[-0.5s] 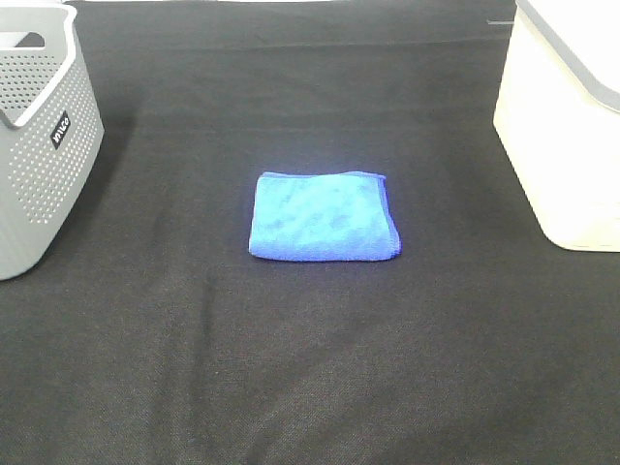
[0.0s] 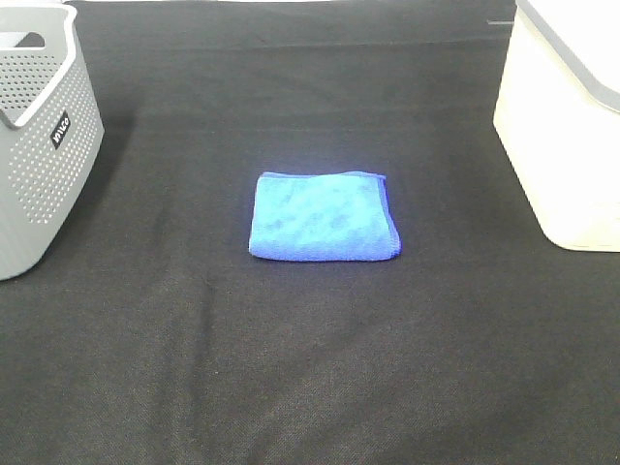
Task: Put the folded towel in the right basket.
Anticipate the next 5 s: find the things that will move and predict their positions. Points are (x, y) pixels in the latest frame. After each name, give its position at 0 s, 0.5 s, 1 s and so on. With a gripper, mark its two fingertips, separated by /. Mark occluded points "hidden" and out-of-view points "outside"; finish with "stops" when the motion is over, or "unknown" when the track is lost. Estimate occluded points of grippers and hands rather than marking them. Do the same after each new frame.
black robot gripper: outside outside outside outside outside outside outside outside outside (354, 162)/(414, 189) (354, 186)/(412, 209)

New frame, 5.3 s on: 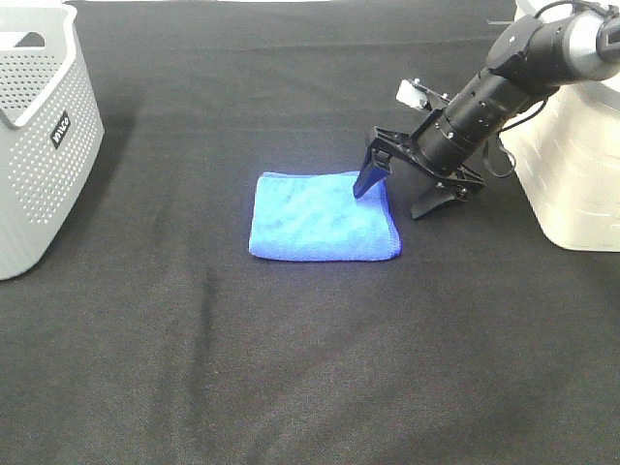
folded blue towel: (324, 217) (296, 220) hidden hidden hidden hidden hidden hidden hidden hidden hidden
black robot gripper: (356, 196)/(414, 217) (275, 213)/(341, 219) outside outside outside outside outside outside outside outside outside

